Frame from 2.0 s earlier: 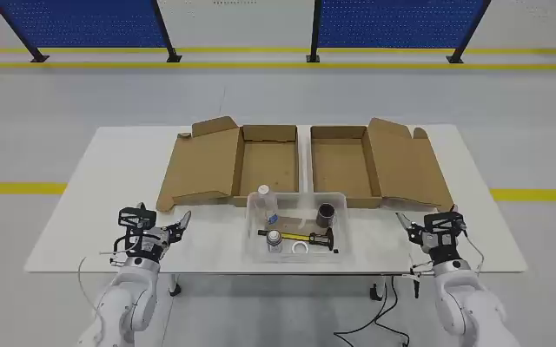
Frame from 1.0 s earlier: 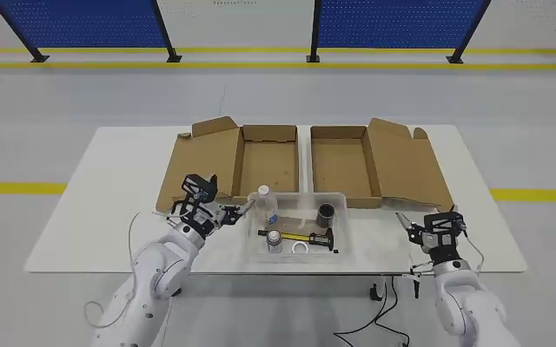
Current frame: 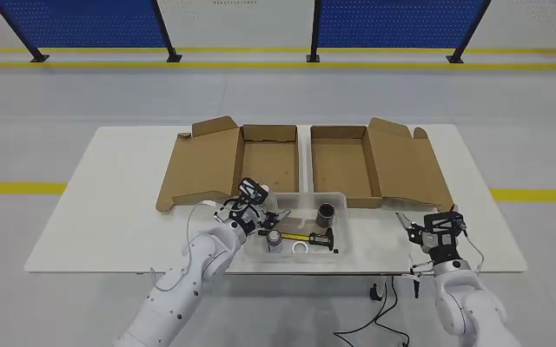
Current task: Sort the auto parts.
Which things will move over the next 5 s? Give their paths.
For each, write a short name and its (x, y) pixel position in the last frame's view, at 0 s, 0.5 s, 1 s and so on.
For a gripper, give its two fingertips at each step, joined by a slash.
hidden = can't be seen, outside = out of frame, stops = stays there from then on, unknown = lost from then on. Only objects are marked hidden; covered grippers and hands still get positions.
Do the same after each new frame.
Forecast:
clear plastic bottle with white cap: (268, 205) (270, 206) (270, 206) (272, 205) (274, 201) (274, 200) (271, 202) (267, 196) (273, 181) (284, 161) (282, 156)
left gripper: (258, 185)/(290, 210) (259, 186)/(290, 209) (260, 188)/(289, 211) (263, 192)/(286, 210) (266, 194)/(284, 207) (265, 193)/(284, 205) (260, 193)/(283, 207) (257, 187)/(280, 201) (263, 172)/(286, 186) (275, 157)/(295, 167) (275, 154)/(293, 161)

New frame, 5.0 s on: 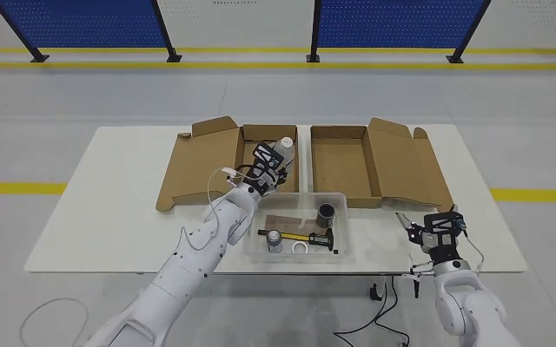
clear plastic bottle with white cap: (282, 156) (282, 156) (282, 156) (275, 152) (269, 148) (264, 152) (260, 162) stops
left gripper: (275, 154)/(293, 161) (275, 154)/(293, 161) (275, 154)/(293, 161) (268, 150)/(285, 157) (260, 147)/(278, 153) (253, 148)/(276, 155) (247, 152)/(279, 161) (244, 152)/(281, 163) (243, 148)/(282, 160) (244, 151)/(284, 165) (252, 180)/(289, 198)

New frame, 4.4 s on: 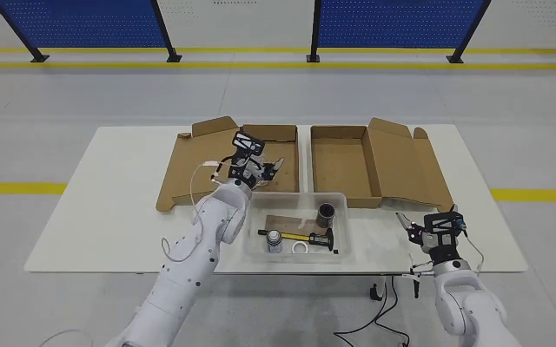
small dark can with white cap: (275, 242) (275, 242) (275, 242) (275, 242) (275, 242) (275, 242) (275, 242) (275, 240) (281, 236) (291, 230) (301, 230)
left gripper: (242, 146)/(283, 159) (251, 174)/(288, 192) (259, 203)/(293, 225) (265, 221)/(297, 246) (266, 222)/(296, 246) (268, 226)/(292, 243) (270, 232)/(286, 243) (270, 233)/(284, 243) (275, 229)/(290, 239) (286, 223)/(301, 234) (296, 221)/(312, 234)

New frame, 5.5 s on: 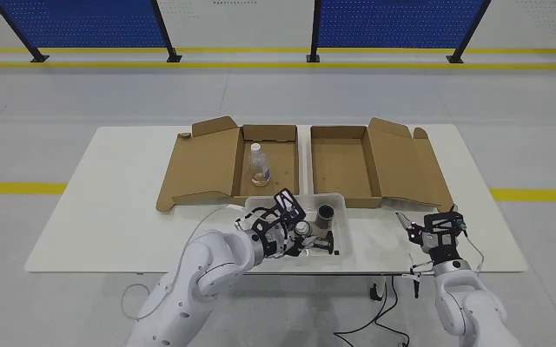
small dark can with white cap: (302, 232) (257, 193) (251, 179) (249, 179) (247, 182) stops
left gripper: (297, 224)/(314, 238) (252, 187)/(268, 192) (245, 174)/(260, 179) (244, 175)/(259, 179) (242, 177)/(257, 182) (238, 174)/(263, 182) (234, 162)/(269, 173) (268, 172)/(306, 189) (300, 187)/(331, 209) (309, 197)/(340, 218) (310, 200)/(341, 219)

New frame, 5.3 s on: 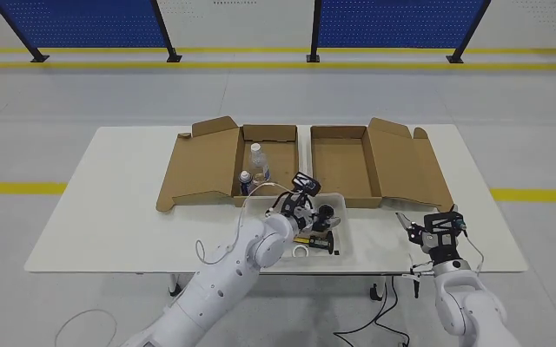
dark metal cylindrical sleeve: (324, 217) (324, 217) (324, 217) (323, 219) (322, 221) (323, 224) (327, 221) (337, 233) (328, 220) (319, 206) (300, 180)
left gripper: (310, 201)/(341, 219) (307, 207)/(333, 213) (308, 211)/(327, 213) (310, 214)/(324, 216) (311, 217)/(321, 219) (313, 219)/(323, 222) (316, 217)/(326, 220) (328, 226)/(333, 233) (318, 213)/(324, 220) (309, 200)/(316, 206) (292, 175)/(299, 180)

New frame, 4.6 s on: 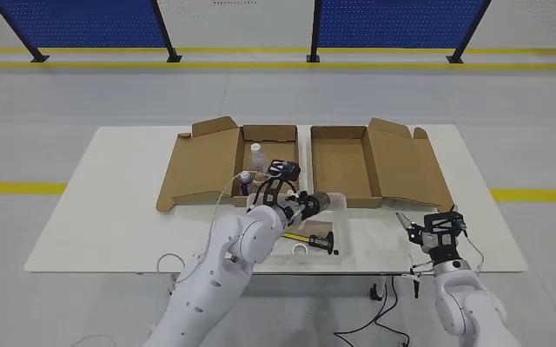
dark metal cylindrical sleeve: (317, 203) (296, 174) (289, 178) stops
left gripper: (308, 197)/(314, 203) (288, 169)/(295, 174) (281, 175)/(290, 177) (279, 177)/(288, 179) (275, 177)/(289, 179) (272, 165)/(300, 169) (245, 169)/(282, 172) (219, 173)/(263, 175) (157, 189)/(208, 190) (137, 198)/(189, 197) (135, 200)/(187, 198)
right gripper: (396, 213)/(455, 205) (396, 213)/(455, 205) (396, 213)/(455, 205) (396, 213)/(455, 205) (396, 213)/(455, 205) (396, 213)/(455, 205) (396, 213)/(455, 205) (396, 213)/(455, 205) (396, 213)/(455, 205) (396, 213)/(455, 205) (373, 211)/(425, 189)

